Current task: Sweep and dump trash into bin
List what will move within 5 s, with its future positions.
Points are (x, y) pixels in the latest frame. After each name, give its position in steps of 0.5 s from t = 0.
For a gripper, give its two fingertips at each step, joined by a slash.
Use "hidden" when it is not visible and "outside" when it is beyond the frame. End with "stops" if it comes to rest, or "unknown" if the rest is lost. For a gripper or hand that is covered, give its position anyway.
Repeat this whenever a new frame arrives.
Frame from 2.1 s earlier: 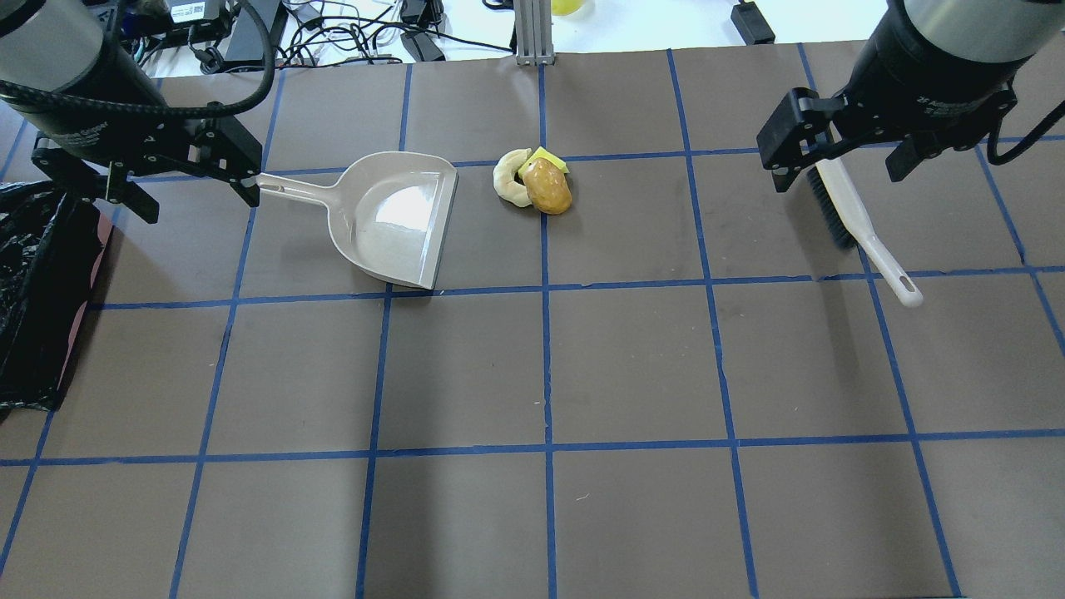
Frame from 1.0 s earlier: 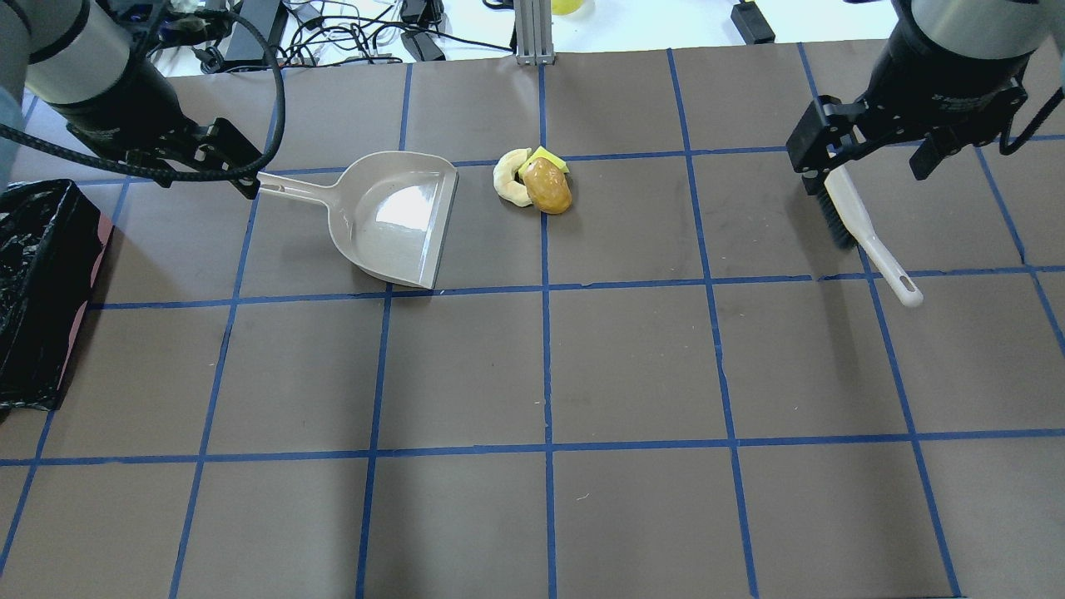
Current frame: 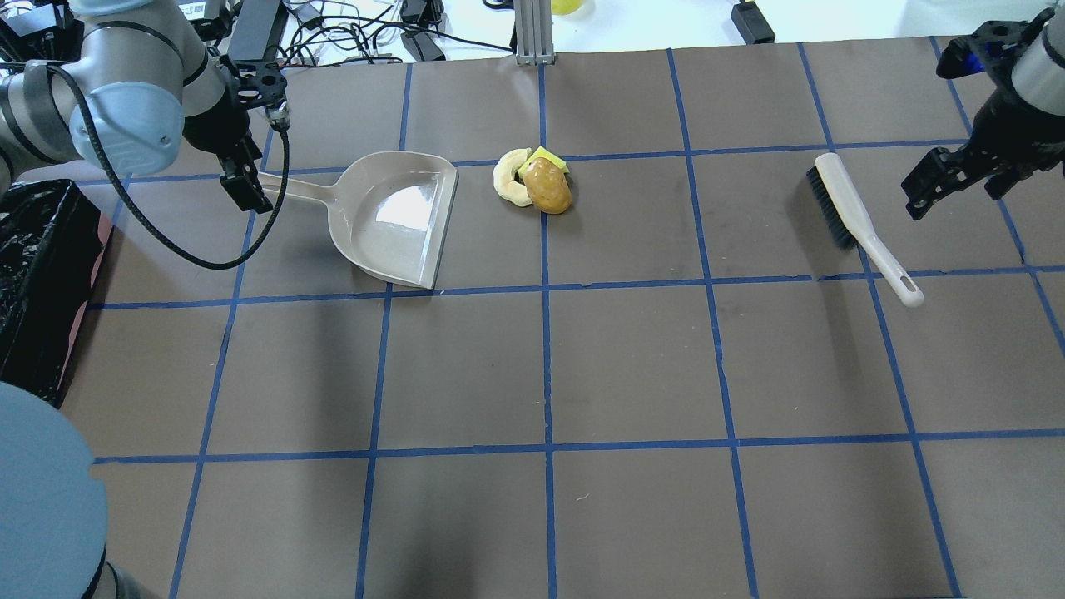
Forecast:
beige dustpan: (386, 215) (386, 215) (386, 215) (386, 215) (385, 213) (383, 211) (385, 209) (392, 205) (396, 202) stops
white hand brush with black bristles: (854, 218) (854, 218) (854, 218) (854, 218) (854, 218) (854, 218) (843, 209) (803, 180) (728, 163) (653, 162) (617, 164)
robot's left gripper: (258, 163)/(268, 212) (282, 165)/(278, 211) (289, 170)/(282, 215) (293, 176)/(287, 219) (295, 188)/(290, 215) (293, 195)/(290, 211) (294, 193)/(291, 209) (303, 187)/(300, 203) (305, 185)/(303, 201) stops
robot's right gripper: (911, 216)/(985, 198) (886, 242)/(948, 226) (866, 269)/(924, 253) (859, 277)/(915, 262) (858, 281)/(908, 268) (868, 281)/(893, 275) (874, 274)/(890, 270) (828, 233)/(845, 230) (730, 222)/(747, 221) (651, 220)/(668, 220) (615, 221)/(631, 221)

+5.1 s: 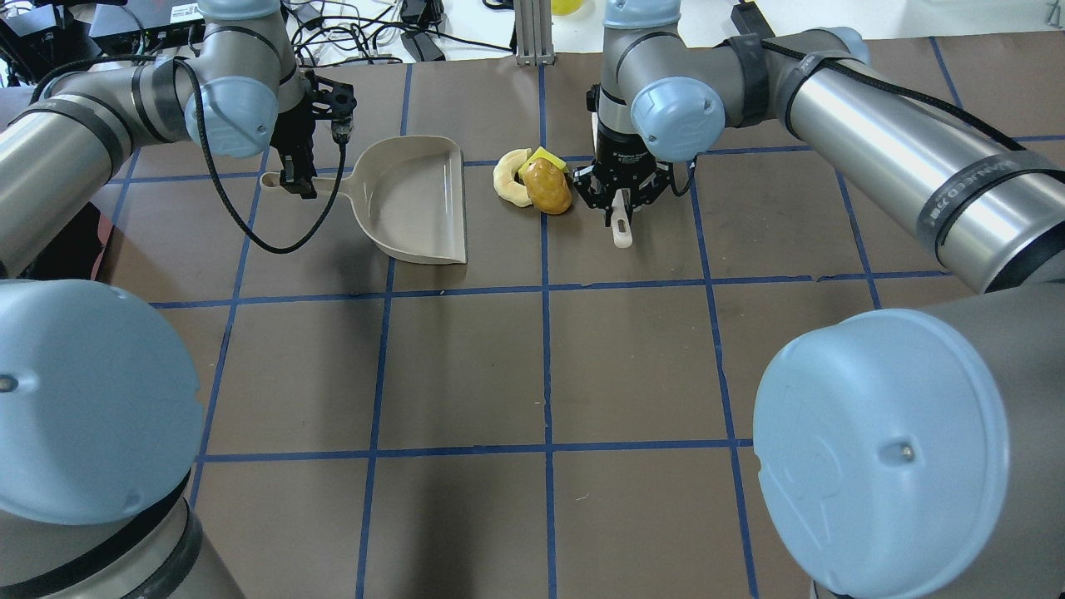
white hand brush with black bristles: (609, 165) (578, 167) (538, 170) (494, 172) (455, 178) (426, 182) (417, 184) (417, 179) (450, 184) (491, 208) (502, 247)
pale curved croissant: (511, 176) (507, 178) (483, 178) (445, 178) (411, 181) (391, 185) hidden hidden (388, 191) stops
yellow and green sponge: (544, 165) (538, 165) (510, 166) (468, 168) (444, 170) hidden hidden hidden hidden (416, 186) (416, 186)
golden-brown potato: (548, 188) (540, 189) (513, 194) (472, 202) (460, 217) (473, 235) (472, 240) (471, 241) (473, 241) (474, 241) hidden
robot's right gripper: (608, 223)/(625, 223) (578, 227)/(595, 227) (540, 226)/(557, 227) (489, 230)/(505, 232) (446, 229)/(463, 232) (408, 237)/(425, 241) (400, 235)/(417, 240) (400, 231)/(418, 236) (425, 241)/(443, 246) (478, 267)/(495, 272) (461, 299)/(478, 307)

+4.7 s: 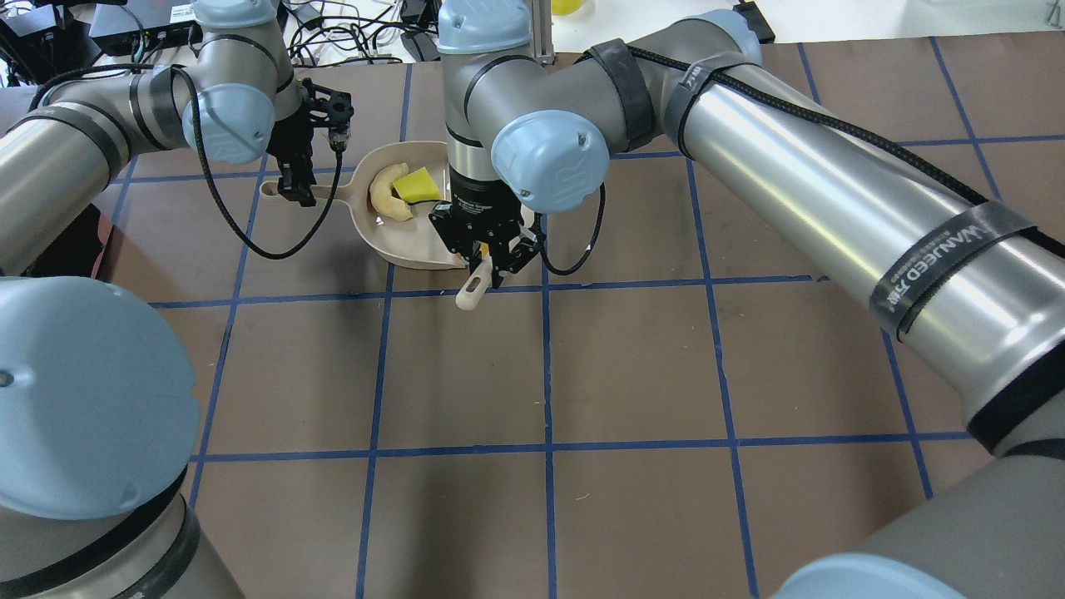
beige dustpan: (401, 203) (401, 203) (401, 203) (401, 203) (401, 203) (401, 203) (401, 203) (399, 203) (394, 204) (368, 202) (330, 200)
white hand brush with black bristles: (508, 221) (498, 266) (490, 289) (480, 293) (462, 272) (444, 250) (440, 243) (435, 245) (475, 232) (598, 184) (742, 138)
pale curved croissant: (388, 191) (388, 191) (388, 191) (388, 191) (388, 191) (386, 191) (386, 191) hidden (381, 191) (356, 190) (319, 188)
yellow and green sponge: (416, 186) (416, 186) (416, 186) (416, 186) hidden hidden hidden hidden (404, 186) (381, 184) (345, 181)
golden-brown potato: (474, 241) hidden hidden hidden hidden hidden hidden hidden (419, 218) (394, 216) (355, 214)
robot's left gripper: (311, 191)/(310, 207) (311, 192)/(310, 208) (312, 192)/(310, 208) (312, 192)/(311, 208) (312, 193)/(311, 208) (311, 192)/(310, 208) (311, 192)/(310, 208) (310, 192)/(309, 208) (304, 197)/(303, 212) (283, 195)/(282, 210) (240, 195)/(238, 210)
robot's right gripper: (478, 278)/(496, 284) (455, 321)/(472, 329) (451, 341)/(467, 347) (445, 343)/(461, 349) (430, 321)/(447, 326) (410, 300)/(427, 305) (402, 298)/(419, 304) (400, 300)/(418, 306) (439, 305)/(458, 310) (563, 250)/(582, 252) (743, 210)/(764, 210)

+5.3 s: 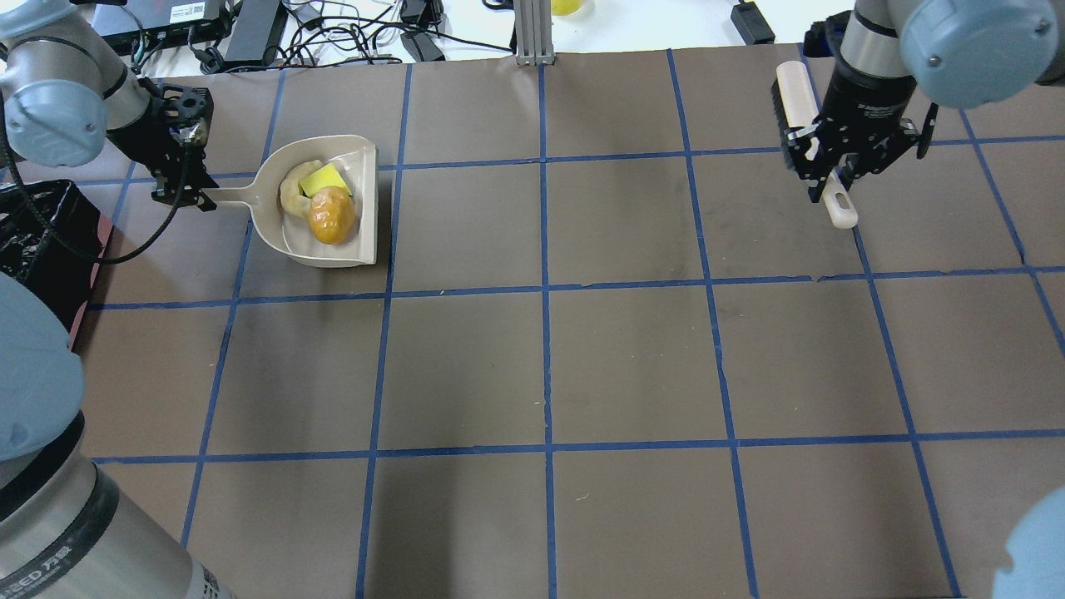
beige dustpan: (308, 201) (231, 189) (80, 187) (0, 216) hidden hidden hidden hidden hidden (0, 191) (24, 183)
white hand brush with black bristles: (807, 133) (839, 144) (848, 170) (844, 182) (841, 190) (844, 195) (851, 195) stops
pale curved croissant: (298, 188) (218, 176) (74, 173) (0, 195) hidden hidden hidden (15, 250) hidden hidden hidden
yellow and green sponge: (325, 181) (250, 169) (105, 165) (17, 193) hidden hidden hidden (7, 270) stops
golden-brown potato: (333, 215) (251, 204) (94, 205) (2, 236) hidden hidden hidden hidden hidden hidden hidden
robot's left gripper: (215, 195)/(213, 211) (130, 185)/(127, 201) outside outside outside outside outside outside outside outside outside
robot's right gripper: (812, 199)/(833, 198) (855, 212)/(874, 210) (859, 235)/(877, 234) (852, 245)/(870, 244) (848, 253)/(866, 252) (852, 255)/(870, 253) (861, 255)/(878, 254) (860, 256)/(878, 255) (858, 257)/(877, 256) (851, 239)/(911, 236) (891, 206)/(969, 209)

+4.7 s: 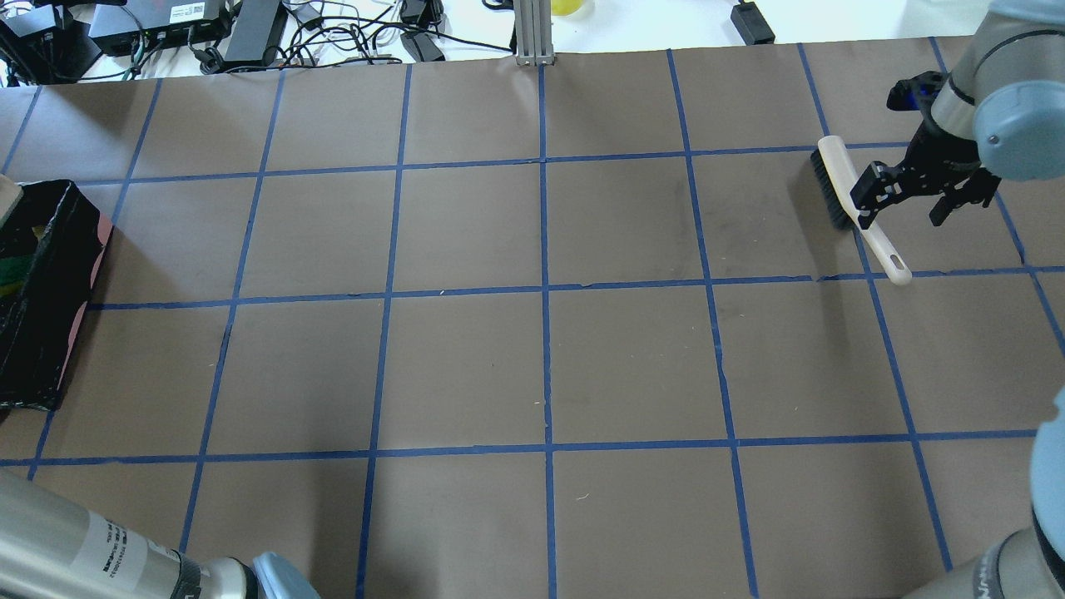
beige dustpan: (0, 191) (42, 176) (190, 152) (292, 162) (354, 179) (371, 191) (380, 202) stops
robot's left gripper: outside outside (73, 114)/(65, 132) (211, 156)/(206, 171) (264, 163)/(260, 178) (278, 167)/(273, 182) (291, 178)/(286, 193) (289, 173)/(284, 191) (273, 144)/(274, 165) (271, 132)/(286, 155) (272, 179)/(300, 195)
robot's right gripper: (864, 225)/(931, 223) (899, 192)/(984, 198) (806, 182)/(896, 183) (745, 181)/(835, 182) (737, 188)/(828, 188) stops

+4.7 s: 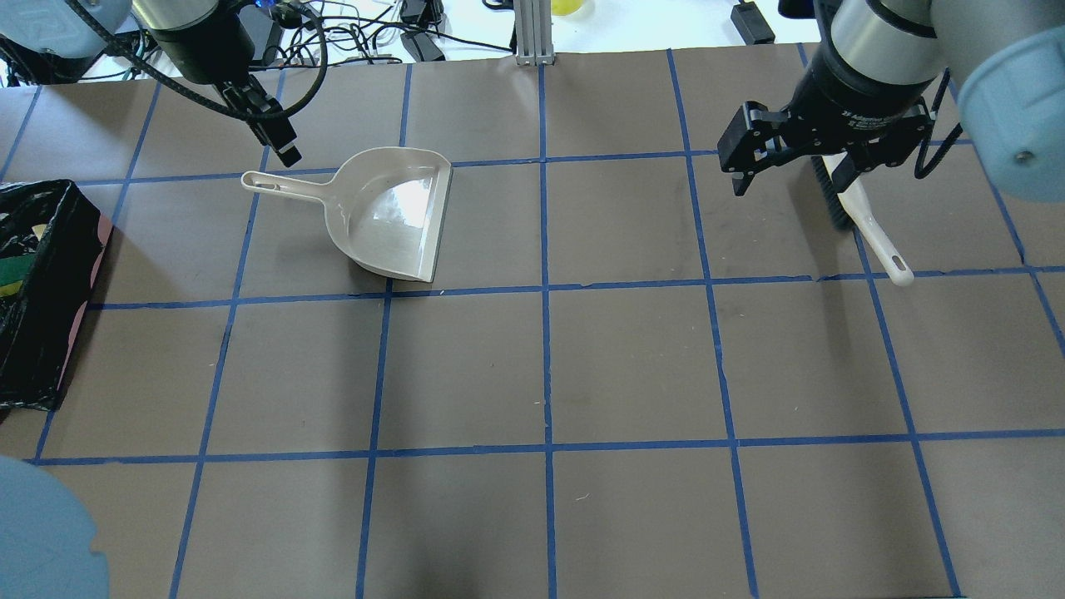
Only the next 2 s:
robot's left gripper: (273, 146)/(295, 166) (262, 206)/(298, 219) (231, 247)/(290, 251) (180, 193)/(267, 195) (184, 171)/(271, 170)

